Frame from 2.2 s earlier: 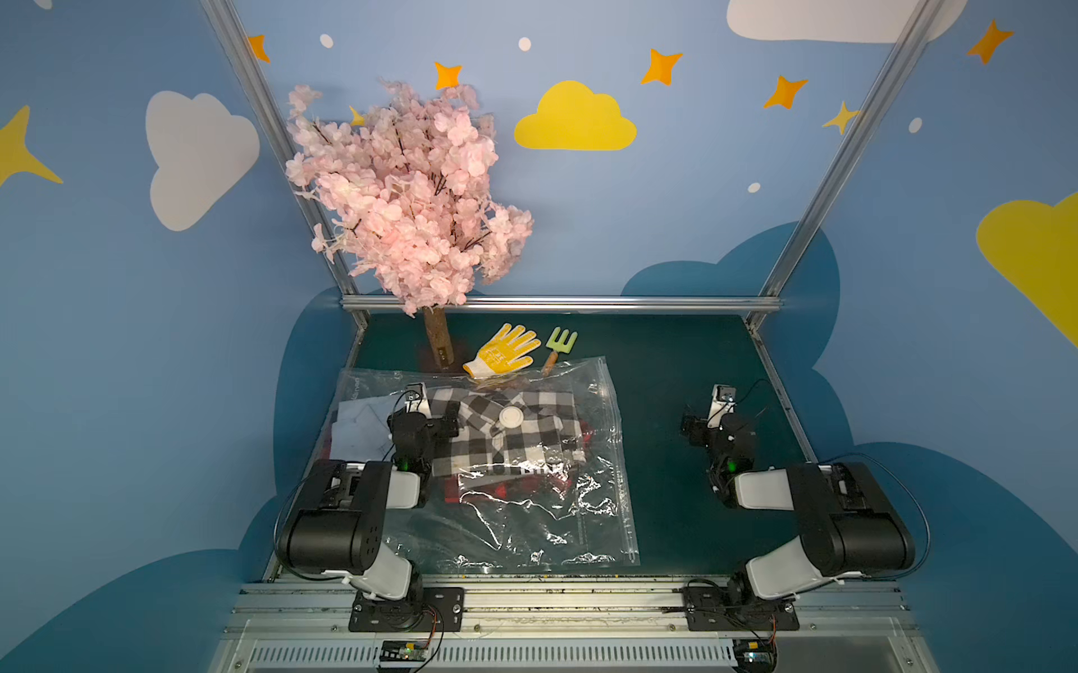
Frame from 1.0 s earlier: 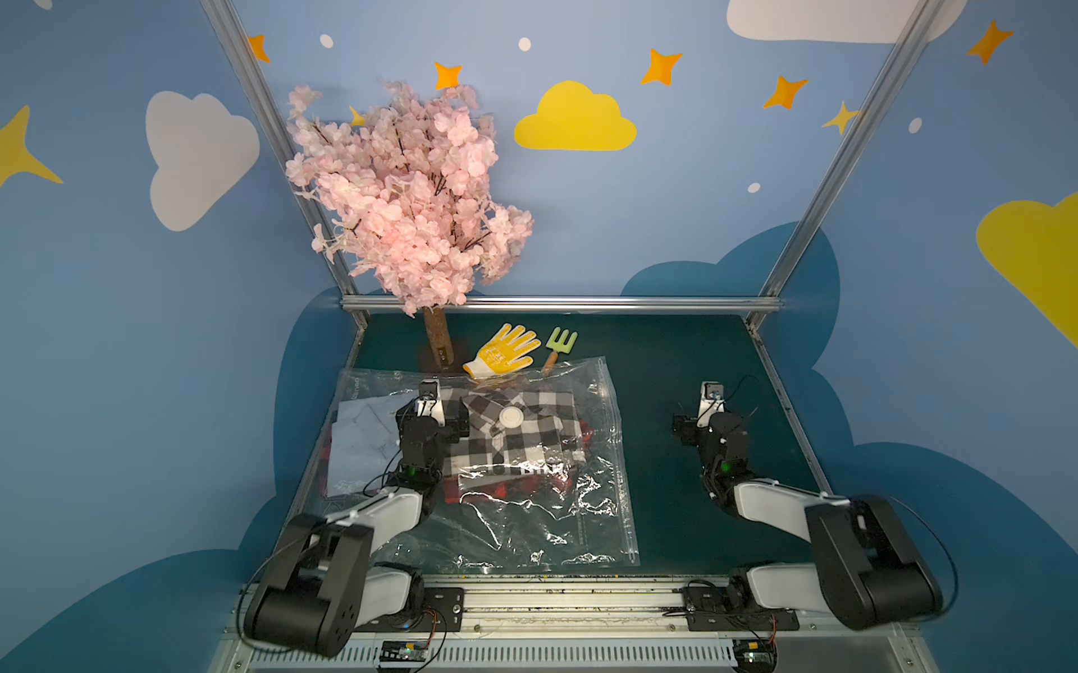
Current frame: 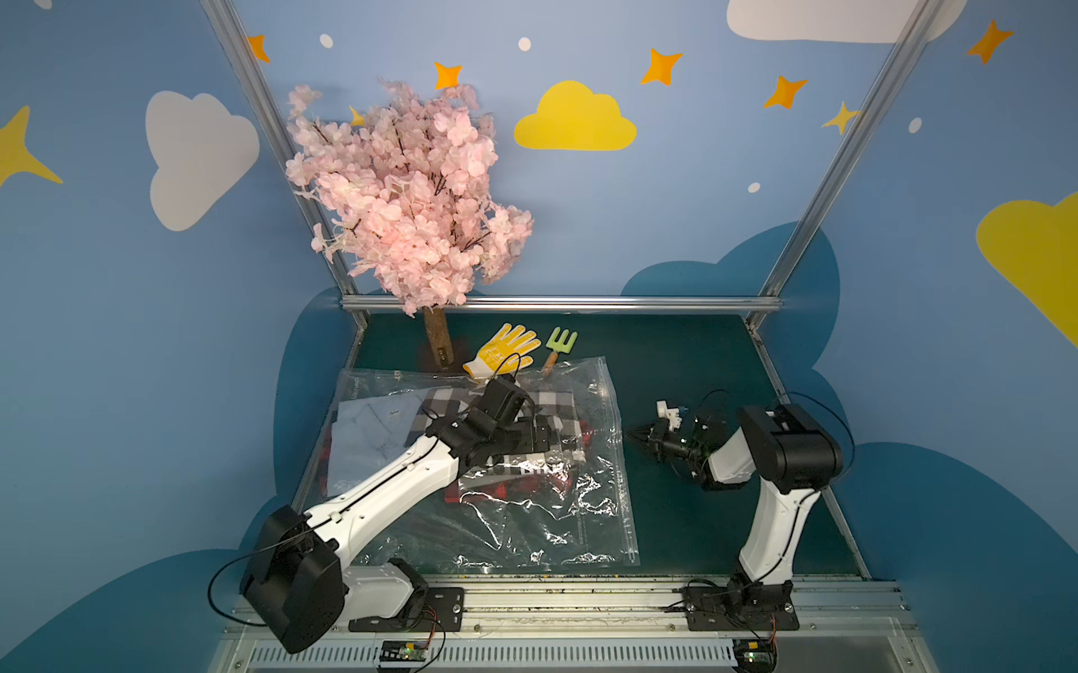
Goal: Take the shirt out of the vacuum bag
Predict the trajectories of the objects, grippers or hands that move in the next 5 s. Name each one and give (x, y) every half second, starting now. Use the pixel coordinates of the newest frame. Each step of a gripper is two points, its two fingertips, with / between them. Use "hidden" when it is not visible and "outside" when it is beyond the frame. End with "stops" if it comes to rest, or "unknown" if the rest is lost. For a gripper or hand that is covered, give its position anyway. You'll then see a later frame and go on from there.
robot's left gripper: (508, 435)/(548, 431) (539, 435)/(580, 434) (578, 414)/(619, 417) (583, 420)/(625, 425) (583, 422)/(623, 423) (597, 430)/(637, 431) (594, 440)/(632, 447) (592, 445)/(628, 455) (586, 441)/(624, 442) (595, 451)/(629, 457) (603, 461)/(611, 463)
robot's right gripper: (623, 433)/(623, 433) (608, 442)/(608, 442) (600, 467)/(600, 467) (598, 486)/(598, 486) (601, 495)/(601, 495) (604, 500)/(604, 500) (604, 504)/(604, 504) (604, 511)/(604, 511) (608, 506)/(608, 506) (602, 504)/(602, 504) (599, 501)/(599, 501)

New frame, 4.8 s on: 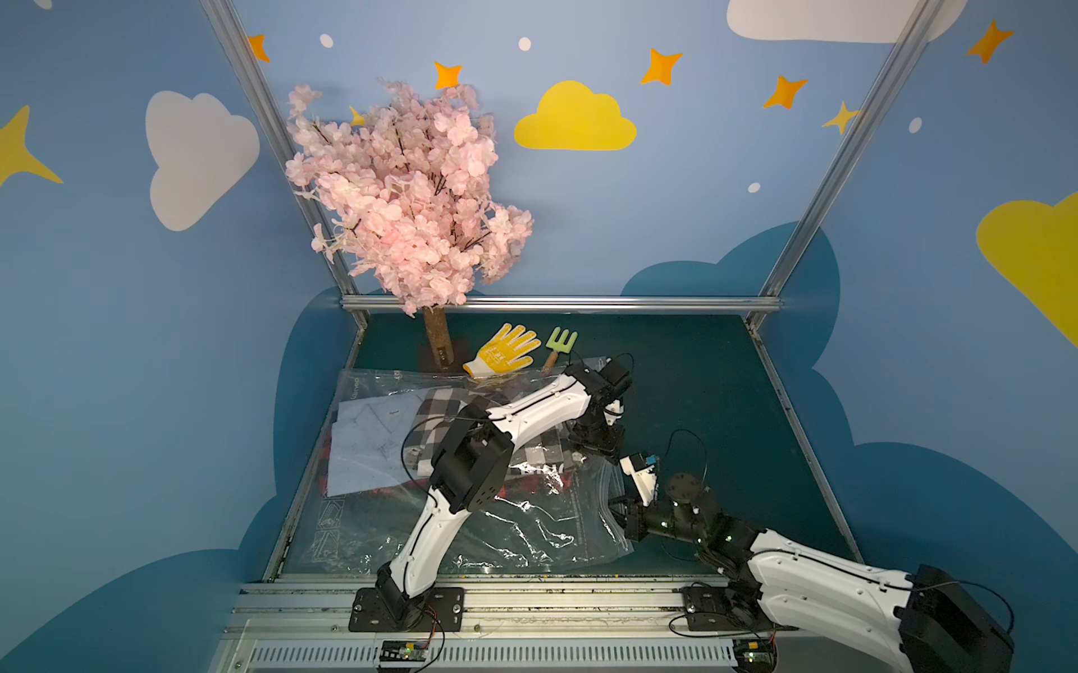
robot's left gripper: (596, 456)/(616, 462) (600, 465)/(601, 465) (582, 451)/(582, 451) (560, 458)/(560, 458) (545, 475)/(545, 475) (536, 473)/(536, 473) (533, 477)/(533, 477) (530, 479)/(530, 479) (530, 478)/(530, 478) (524, 473)/(524, 473) (523, 465)/(523, 465)
robot's right gripper: (600, 505)/(600, 505) (601, 494)/(601, 494) (613, 470)/(616, 470) (576, 458)/(581, 462) (567, 451)/(572, 455) (562, 458)/(569, 462) (562, 459)/(572, 463) (555, 463)/(566, 464) (556, 463)/(557, 463) (559, 453)/(561, 453) (561, 449)/(563, 449)

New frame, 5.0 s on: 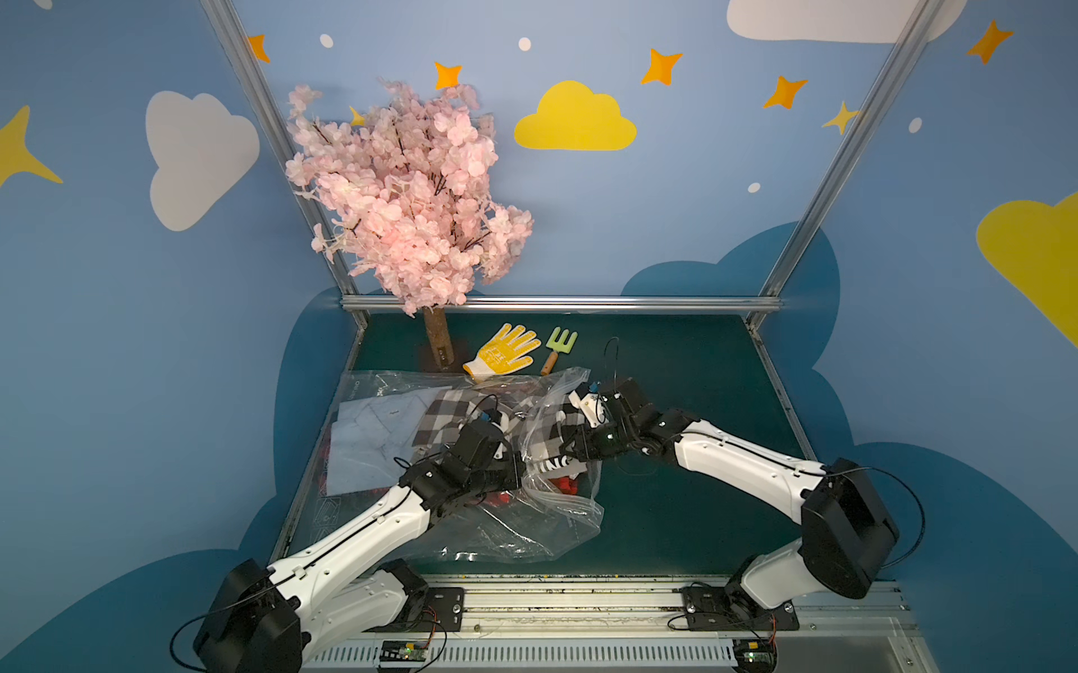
robot's right gripper: (561, 449)/(563, 449) (569, 461)/(583, 462) (566, 457)/(579, 458) (561, 465)/(573, 466) (563, 461)/(564, 461) (558, 451)/(564, 450) (557, 453)/(566, 452) (550, 453)/(561, 452) (556, 468)/(570, 467) (556, 478)/(571, 479) (552, 463)/(565, 466)

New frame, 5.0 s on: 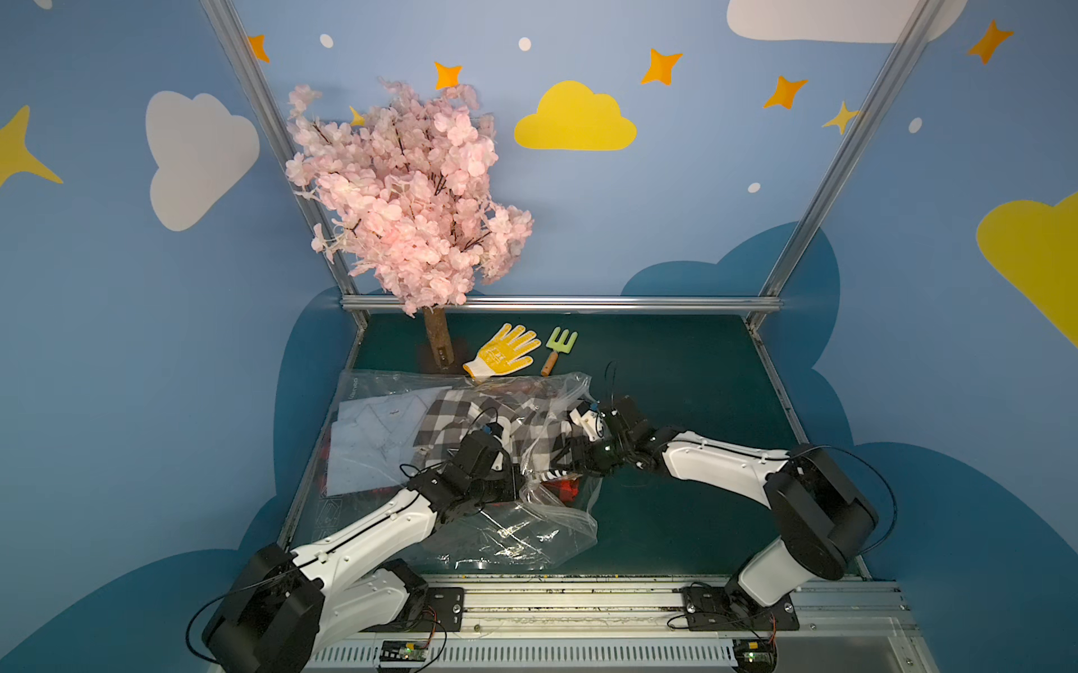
black and white checked shirt: (500, 434) (499, 432) (502, 431) (526, 432) (556, 422) (600, 402) (614, 382) (613, 361) (632, 380) (650, 399) (650, 398)
robot's left gripper: (524, 480)/(524, 480) (524, 480)/(524, 480) (524, 470)/(524, 470) (519, 455)/(519, 455) (519, 455)/(520, 455) (519, 461)/(520, 461) stops
robot's right gripper: (552, 463)/(565, 466) (551, 458)/(558, 459) (557, 451)/(559, 451) (567, 441)/(569, 441) (604, 411)/(606, 411) (654, 366)/(656, 367) (656, 311)/(658, 312) (650, 322)/(651, 322) (678, 398)/(680, 399) (711, 398)/(735, 412) (654, 414)/(678, 428)

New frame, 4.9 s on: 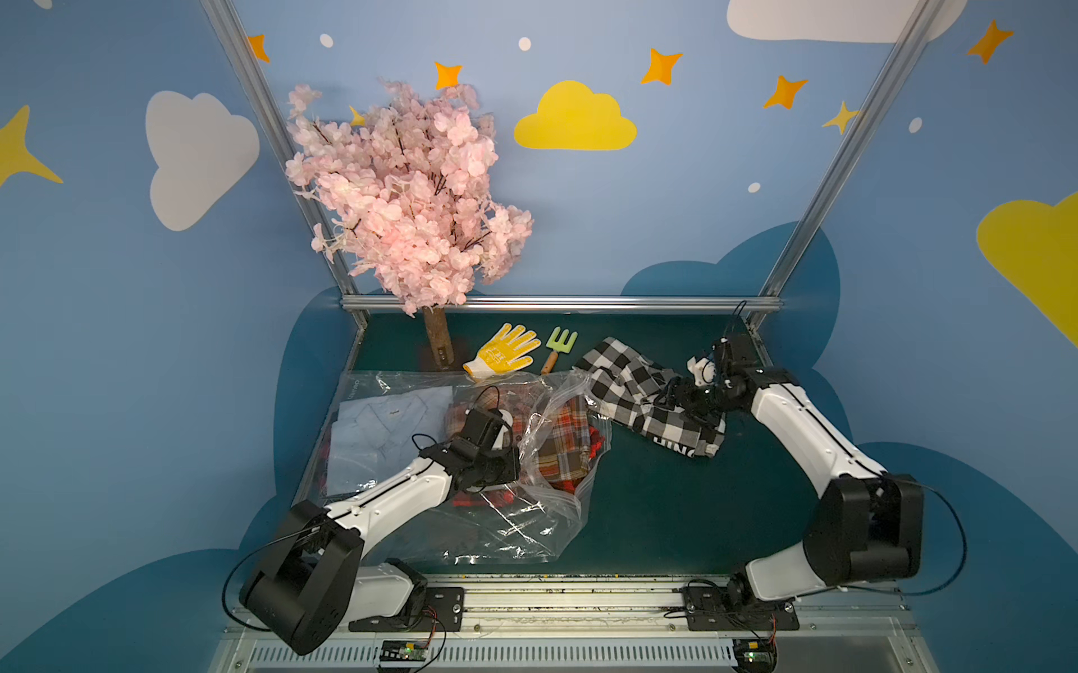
black and white checked shirt: (650, 399) (650, 397) (653, 386) (655, 379) (655, 379) (659, 369) stops
robot's left gripper: (518, 467)/(518, 467) (514, 467)/(514, 467) (505, 474)/(505, 474) (502, 475)/(502, 475) (505, 472)/(505, 472) (504, 471)/(504, 471) (512, 464)/(512, 464) (530, 465)/(530, 465) (536, 478)/(536, 478) (543, 490)/(544, 490) (547, 493)/(547, 493)
robot's right gripper: (657, 401)/(680, 414) (661, 415)/(685, 428) (676, 387)/(700, 397) (675, 372)/(700, 383) (625, 401)/(649, 405) (628, 383)/(651, 389) (629, 382)/(653, 387) (594, 434)/(610, 442) (572, 456)/(585, 464) stops

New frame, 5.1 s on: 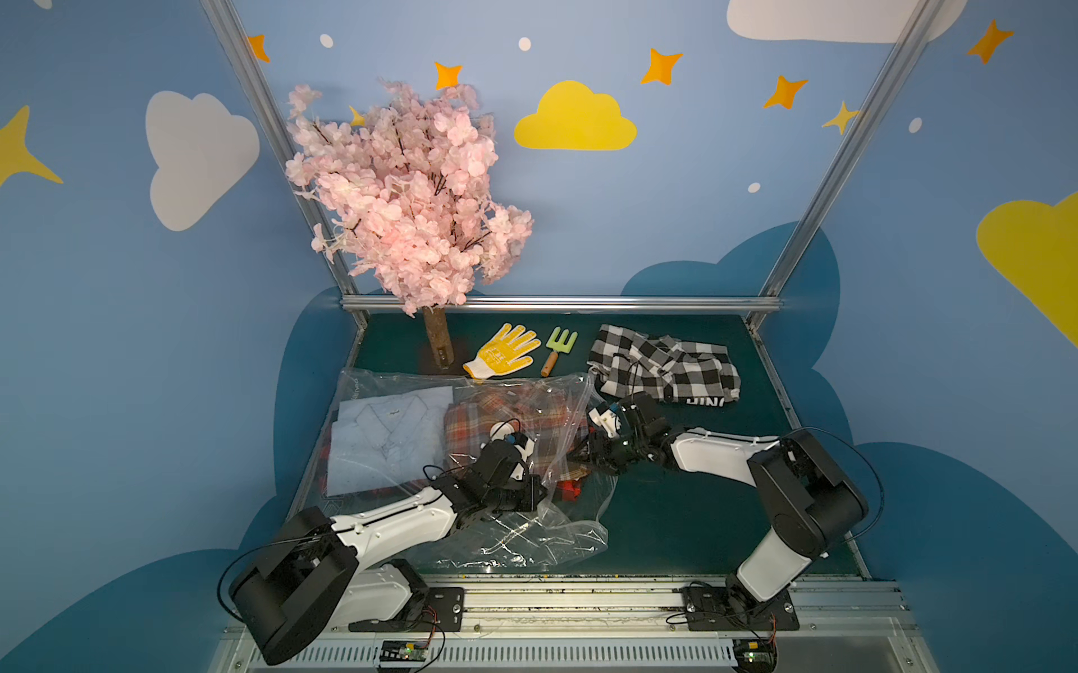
robot's left gripper: (547, 492)/(547, 492) (542, 488)/(543, 488) (539, 485)/(539, 485) (539, 488)/(540, 488) (543, 489)/(543, 489) (544, 486)/(544, 486) (541, 480)/(541, 480) (540, 480)/(540, 480) (539, 478)/(539, 478) (535, 469)/(535, 469) (533, 460)/(533, 460)
robot's right gripper: (568, 459)/(580, 465) (564, 462)/(574, 466) (559, 466)/(572, 472) (559, 478)/(575, 484) (558, 477)/(573, 483) (552, 470)/(568, 478) (555, 476)/(571, 483) (562, 473)/(562, 473) (564, 461)/(565, 461) (562, 447)/(563, 447) (559, 418)/(560, 418)

